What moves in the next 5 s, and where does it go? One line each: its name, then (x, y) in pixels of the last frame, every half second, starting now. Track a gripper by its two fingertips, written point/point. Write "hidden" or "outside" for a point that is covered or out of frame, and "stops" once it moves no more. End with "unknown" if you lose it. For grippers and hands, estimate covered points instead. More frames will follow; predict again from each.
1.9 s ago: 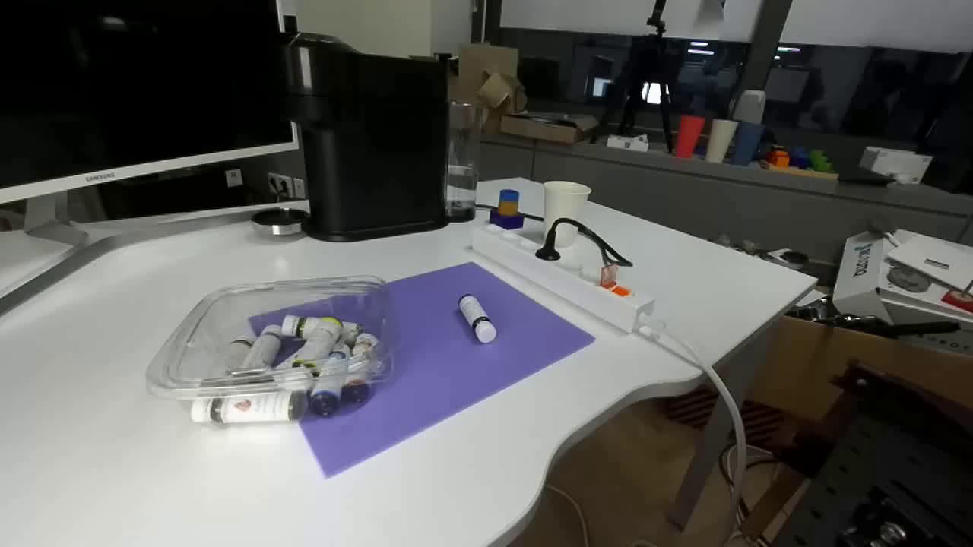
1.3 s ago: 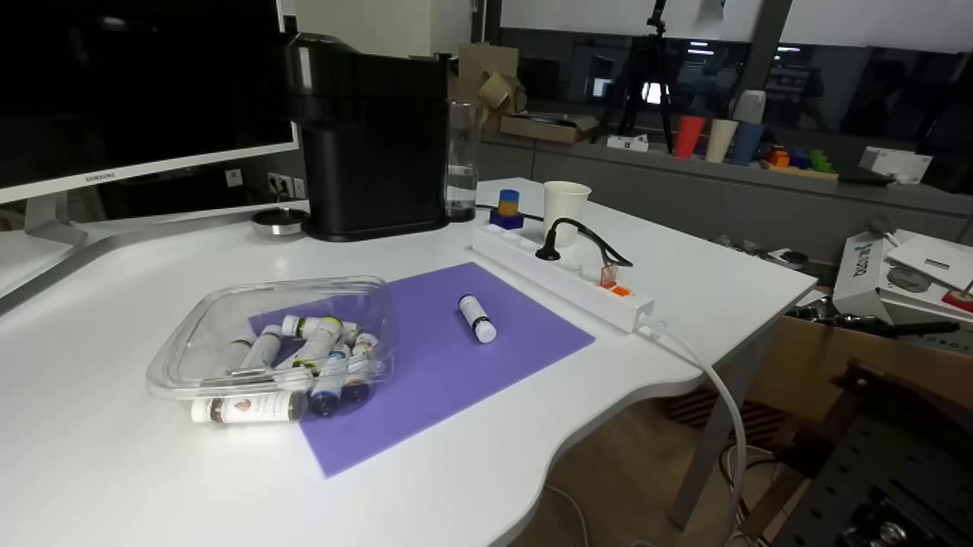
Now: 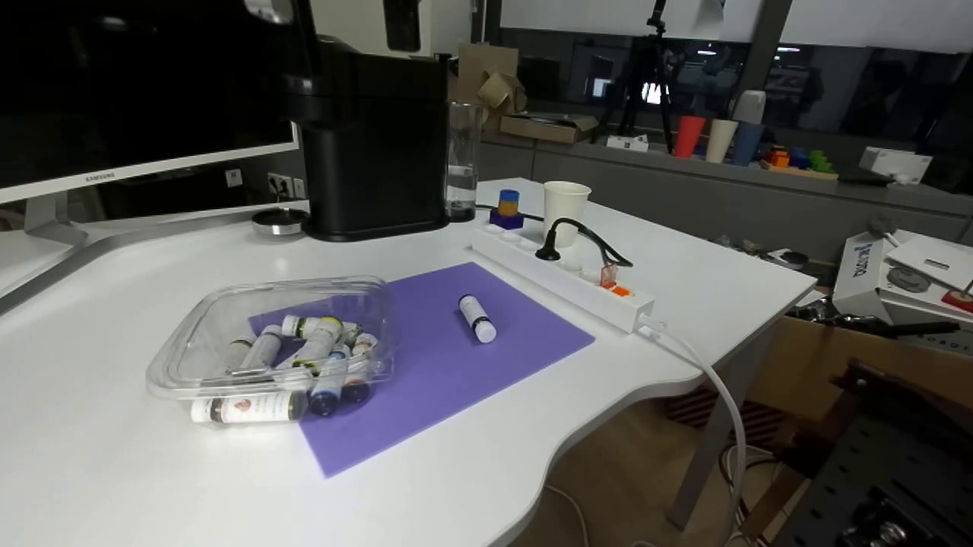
black robot gripper: (309, 91)/(403, 50) (309, 138)/(399, 93) (339, 221)/(402, 153) (372, 306)/(407, 218) (372, 313)/(404, 232) (401, 341)/(419, 262) (395, 366)/(412, 282) (387, 390)/(404, 301) (379, 415)/(395, 321) (366, 409)/(386, 313) (353, 403)/(378, 305)

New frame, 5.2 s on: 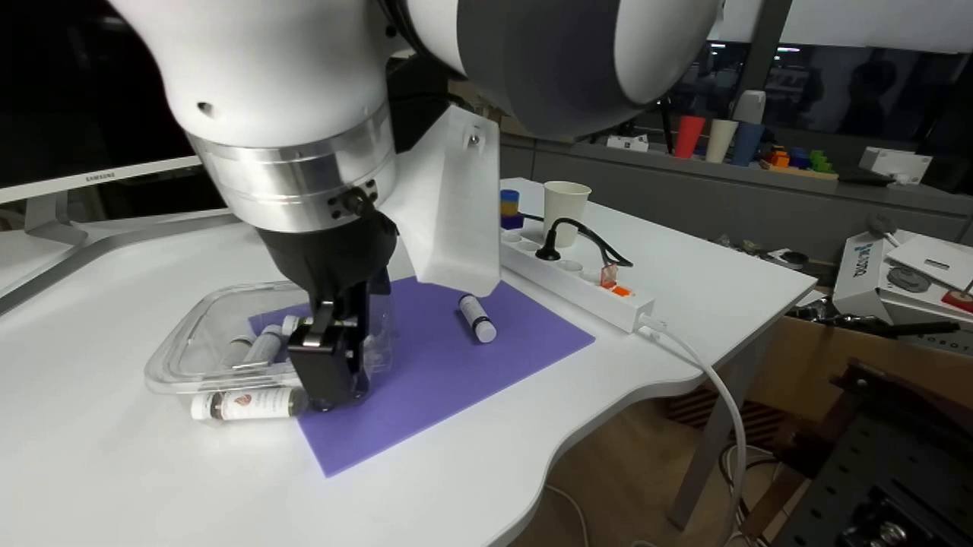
black robot gripper: (348, 401)/(374, 302) (346, 393)/(373, 298) (350, 387)/(377, 296) (384, 382)/(398, 296) (398, 368)/(404, 287) (403, 362)/(405, 283) (401, 367)/(403, 286) (396, 374)/(398, 291) (390, 377)/(393, 295) (384, 379)/(387, 298) (377, 372)/(381, 293)

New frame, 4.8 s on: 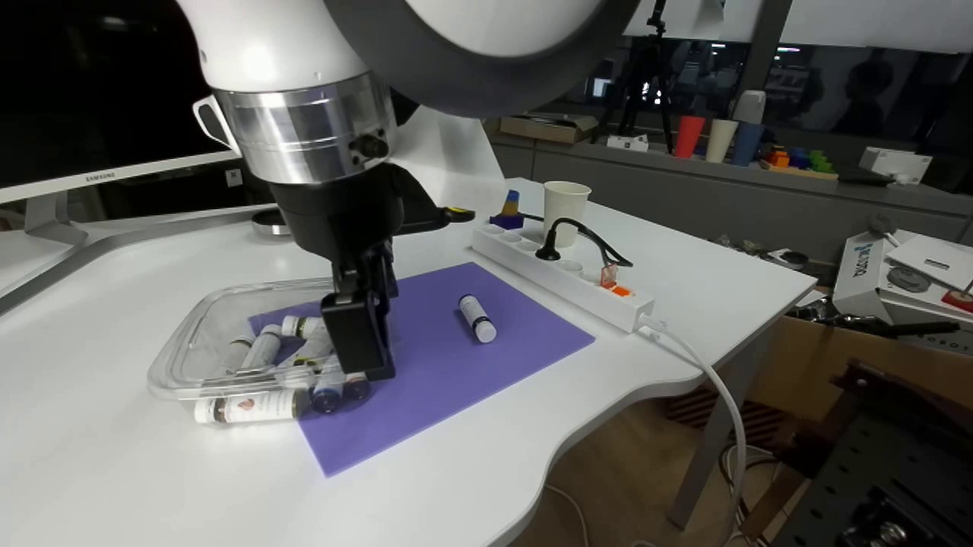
clear plastic container of small bottles: (275, 354) (277, 351) (280, 349) (280, 349) (280, 349) (280, 349) (281, 348) (276, 347) (275, 346) (284, 339) (321, 337)
clear hinged container lid: (275, 331) (277, 328) (280, 327) (280, 327) (280, 327) (280, 326) (286, 308) (283, 284) (278, 267) (321, 222) (408, 202)
black robot gripper: (380, 378)/(383, 298) (374, 361)/(378, 284) (366, 331)/(371, 260) (381, 349)/(382, 274) (395, 363)/(394, 287) (404, 353)/(400, 301) (404, 336)/(403, 322) (386, 306)/(384, 298) (380, 280)/(380, 272) (400, 216)/(402, 210) (476, 171)/(480, 166)

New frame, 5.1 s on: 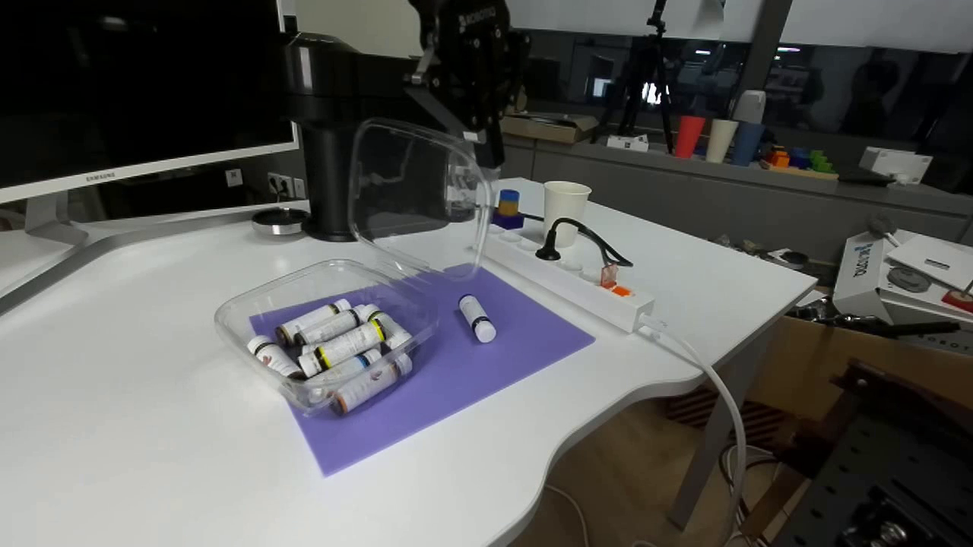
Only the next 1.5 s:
clear plastic container of small bottles: (327, 337) (378, 332) stops
clear hinged container lid: (421, 201) (490, 222) (499, 250) (505, 278)
black robot gripper: (488, 166)/(493, 161) (558, 194)/(564, 191) (551, 142)/(598, 144) (538, 85)/(630, 91)

